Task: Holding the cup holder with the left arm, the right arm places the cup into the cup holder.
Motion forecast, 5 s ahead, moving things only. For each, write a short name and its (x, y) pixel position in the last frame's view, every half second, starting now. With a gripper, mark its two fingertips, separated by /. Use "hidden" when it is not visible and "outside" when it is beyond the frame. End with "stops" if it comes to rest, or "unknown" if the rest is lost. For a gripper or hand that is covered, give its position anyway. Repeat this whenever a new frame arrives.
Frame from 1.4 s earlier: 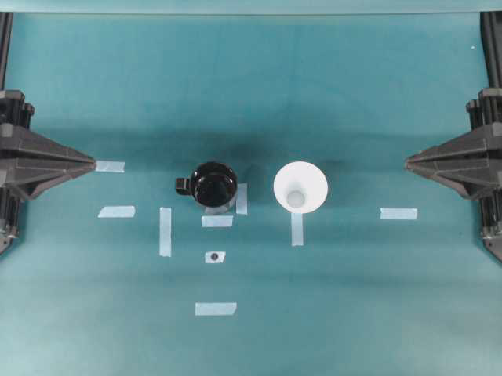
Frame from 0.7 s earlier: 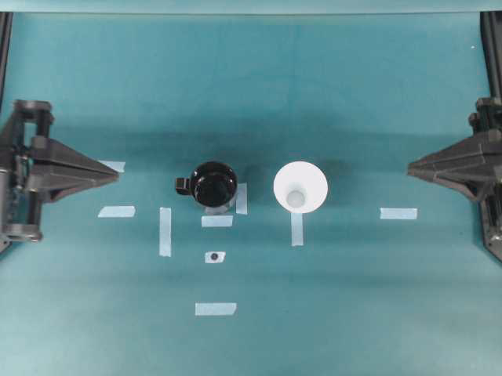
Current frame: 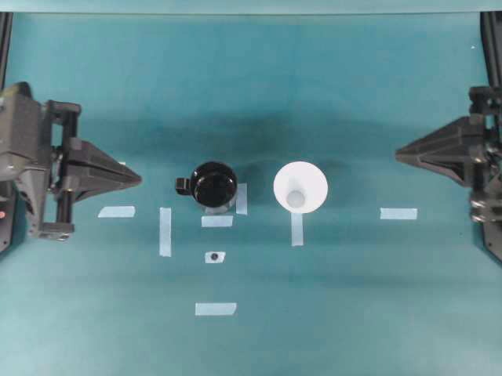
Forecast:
robot's left gripper: (137, 177)/(137, 178) (153, 175)/(153, 176) (157, 171)/(157, 173) (173, 176)/(174, 178) (176, 181)/(176, 183) (176, 182)/(176, 184) (178, 160)/(178, 212) (184, 169)/(183, 217) (190, 163)/(190, 209) (191, 163)/(191, 208) (190, 179)/(190, 193)
robot's right gripper: (399, 156)/(399, 155) (372, 152)/(373, 151) (345, 154)/(346, 153) (322, 154)/(323, 153) (310, 164)/(310, 163) (307, 166)/(308, 161) (300, 188)/(313, 140) (304, 178)/(318, 134) (304, 183)/(318, 140) (305, 183)/(318, 140) (309, 174)/(315, 157)

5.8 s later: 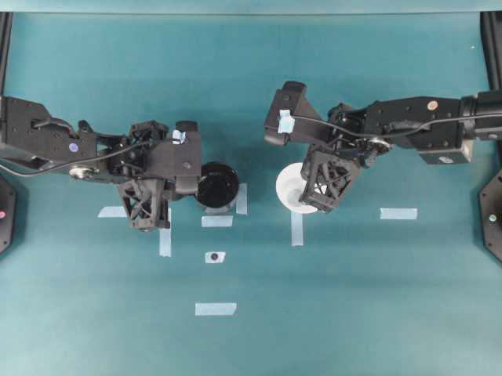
black cup holder with handle: (215, 186) (223, 186) (231, 186) (243, 181) (255, 177) (261, 176) (265, 175) (269, 175) (270, 175) (271, 173) (267, 178)
white paper cup: (302, 188) (305, 182) (308, 177) (311, 166) (308, 157) (297, 158) (287, 166) (282, 170) (282, 170) (284, 167) (281, 171)
robot's left gripper: (192, 181)/(192, 192) (199, 179)/(199, 190) (210, 174)/(210, 186) (220, 169)/(220, 180) (231, 164)/(232, 176) (238, 162)/(238, 175) (242, 161)/(242, 174) (245, 162)/(245, 174) (246, 162)/(246, 174) (246, 161)/(246, 174) (245, 170)/(245, 182)
robot's right gripper: (310, 174)/(311, 170) (311, 170)/(312, 169) (312, 161)/(312, 159) (315, 150)/(315, 149) (310, 140)/(311, 138) (296, 140)/(297, 139) (286, 148)/(287, 147) (283, 152)/(284, 151) (283, 152)/(284, 151) (281, 156)/(286, 147) (273, 173)/(293, 131)

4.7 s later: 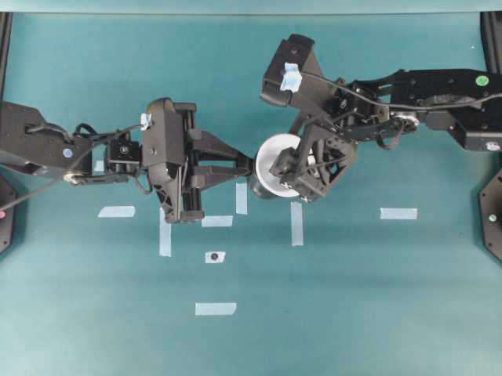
black cup holder with handle: (271, 172) (263, 183) (256, 194) (253, 197) (253, 198) (253, 199) (252, 201) stops
white paper cup: (285, 165) (278, 176) (271, 185) (263, 187) (256, 189) (255, 190) (255, 193) (254, 196) stops
robot's left gripper: (246, 163)/(247, 175) (244, 170)/(245, 182) (234, 179)/(234, 190) (233, 183)/(233, 194) (228, 187)/(229, 197) (230, 177)/(231, 203) (230, 171)/(232, 209) (226, 180)/(227, 218) (225, 180)/(227, 218) (225, 184)/(226, 225) (221, 182)/(222, 224)
robot's right gripper: (275, 171)/(290, 138) (273, 173)/(293, 131) (276, 171)/(296, 129) (279, 174)/(300, 133) (279, 176)/(301, 136) (280, 178)/(302, 138) (280, 182)/(301, 142) stops

